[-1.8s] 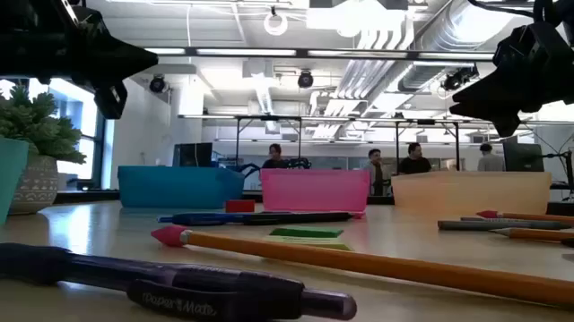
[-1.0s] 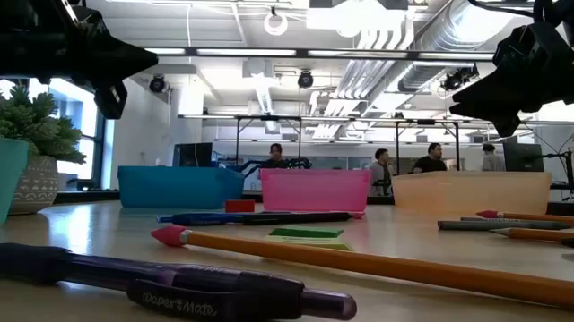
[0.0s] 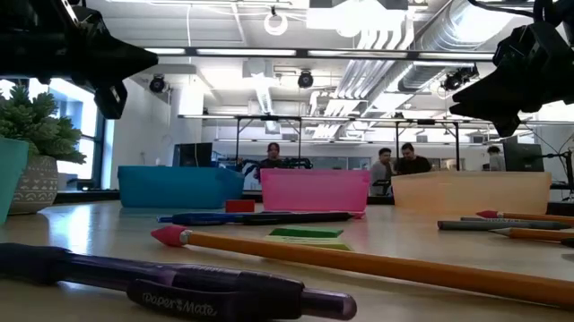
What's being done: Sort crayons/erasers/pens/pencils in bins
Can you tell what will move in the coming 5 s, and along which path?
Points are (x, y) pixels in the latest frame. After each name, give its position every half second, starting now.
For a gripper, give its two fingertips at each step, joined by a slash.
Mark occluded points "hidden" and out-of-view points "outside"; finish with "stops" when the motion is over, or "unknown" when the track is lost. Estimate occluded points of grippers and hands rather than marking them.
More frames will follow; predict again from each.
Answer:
robot's left gripper: (158, 60)/(158, 60) (158, 60)/(158, 60) (158, 60)/(158, 60) (158, 60)/(158, 59) (158, 61)/(158, 61) (159, 58)/(158, 54) (174, 30)/(171, 13) (201, 71)/(203, 61) (236, 115)/(245, 106) (249, 164)/(261, 159) (237, 212)/(249, 212)

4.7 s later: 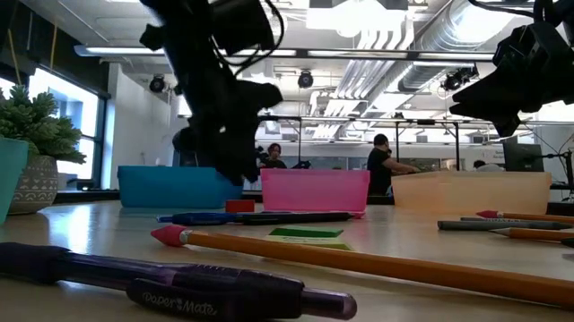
red eraser: (239, 206) (232, 195) (225, 184) (216, 170) (203, 152) (194, 148) (190, 158) (190, 154) (195, 144) (201, 134) (205, 120)
robot's left gripper: (244, 186)/(257, 184) (236, 214)/(248, 215) (238, 215)/(239, 215) (217, 149)/(218, 149) (202, 130)/(202, 130) (192, 147)/(192, 147) (189, 158)/(194, 156) (185, 158)/(198, 155) (193, 142)/(199, 139) (198, 139)/(199, 135) (206, 120)/(205, 114)
robot's right gripper: (452, 103)/(449, 113) (452, 103)/(449, 113) (452, 103)/(449, 113) (452, 104)/(449, 114) (451, 106)/(449, 115) (447, 95)/(447, 108) (441, 87)/(442, 100) (440, 81)/(441, 95) (429, 68)/(431, 81) (387, 62)/(393, 72) (329, 67)/(335, 76)

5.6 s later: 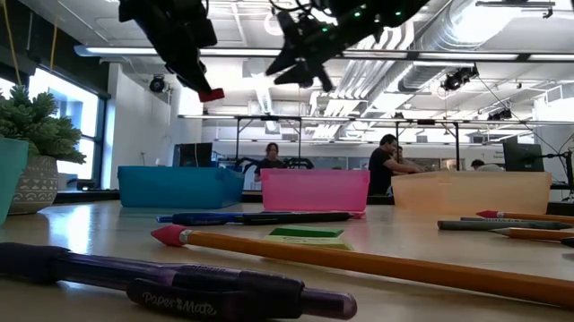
red eraser: (212, 95) (213, 93) (223, 87) hidden hidden hidden hidden hidden hidden hidden hidden
robot's left gripper: (212, 94)/(209, 90) (214, 93)/(211, 88) (223, 86)/(220, 82) (214, 94)/(212, 92) (192, 104)/(193, 101) (183, 118)/(185, 114) (184, 113)/(187, 110) (183, 111)/(187, 106) (179, 108)/(186, 99) (176, 104)/(182, 94) (177, 104)/(183, 95)
robot's right gripper: (265, 74)/(272, 81) (237, 82)/(244, 89) (236, 82)/(243, 89) (230, 88)/(237, 95) (255, 91)/(261, 97) (311, 104)/(315, 109) (360, 116)/(361, 120) (413, 133)/(417, 136) (464, 167)/(471, 168) (481, 203)/(489, 203) (488, 215)/(494, 214)

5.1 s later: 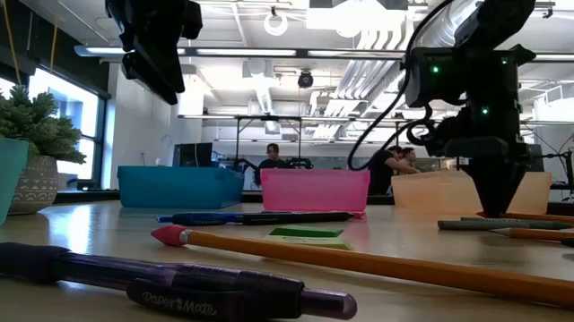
orange pencil with red cap: (535, 216) (519, 202) (491, 175) (457, 145) (441, 128) (456, 146) (459, 167) hidden hidden hidden hidden
robot's left gripper: (177, 104)/(183, 95) (177, 104)/(183, 95) (179, 104)/(185, 96) (200, 93)/(207, 86) (211, 86)/(219, 77) (217, 67)/(224, 53) (219, 53)/(225, 36) (214, 93)/(223, 78) (195, 155)/(205, 148) (199, 175)/(208, 174) (211, 207)/(219, 209)
robot's right gripper: (492, 220)/(498, 218) (493, 222)/(494, 222) (444, 184)/(444, 184) (392, 117)/(392, 117) (403, 101)/(404, 101) (414, 135)/(415, 135) (421, 170)/(421, 170) (419, 186)/(421, 186) (412, 174)/(418, 173) (404, 143)/(411, 143) (404, 113)/(411, 114)

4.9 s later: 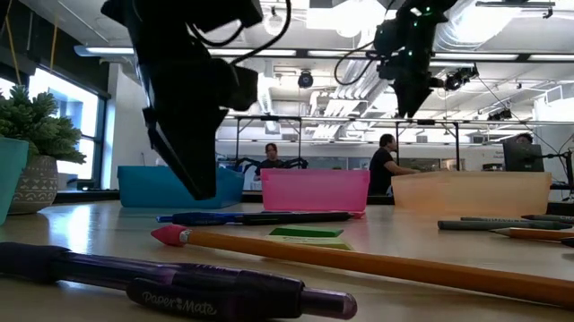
blue pen: (222, 218) (222, 218) (217, 191) (212, 157) (206, 123) (234, 215) (234, 215) (234, 215) (234, 215) (233, 215) (228, 214)
robot's left gripper: (210, 202)/(219, 203) (210, 226)/(217, 233) (213, 229)/(215, 231) (208, 216)/(209, 216) (211, 112)/(211, 111) (188, 72)/(188, 72) (205, 96)/(215, 85) (242, 139)/(256, 131) (249, 190)/(264, 186) (249, 209)/(264, 207) (246, 219)/(261, 217)
robot's right gripper: (402, 117)/(409, 118) (407, 106)/(414, 108) (409, 103)/(416, 104) (419, 80)/(425, 82) (417, 75)/(423, 78) (412, 71)/(418, 74) stops

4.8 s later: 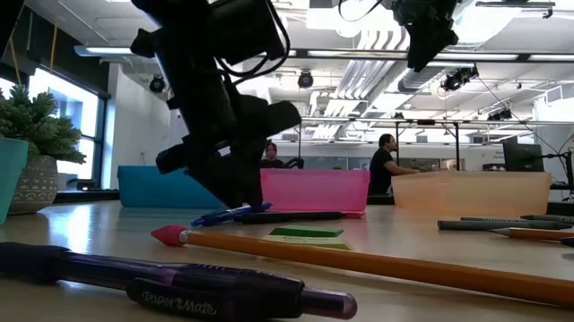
blue pen: (231, 215) (223, 213) (209, 191) (175, 111) (60, 53) hidden hidden hidden hidden hidden hidden
robot's left gripper: (247, 212)/(262, 210) (245, 221)/(257, 220) (249, 209)/(252, 209) (228, 134)/(230, 133) (114, 73)/(116, 72) outside outside outside outside outside/(12, 48) (98, 69)/(112, 58)
robot's right gripper: (411, 69)/(417, 73) (413, 71)/(418, 73) (411, 70)/(416, 73) (411, 70)/(416, 73) (397, 61)/(401, 66) (386, 50)/(389, 58) (378, 54)/(381, 63) (385, 50)/(387, 60) (387, 60)/(388, 69) (389, 86)/(388, 91) (395, 103)/(392, 106)

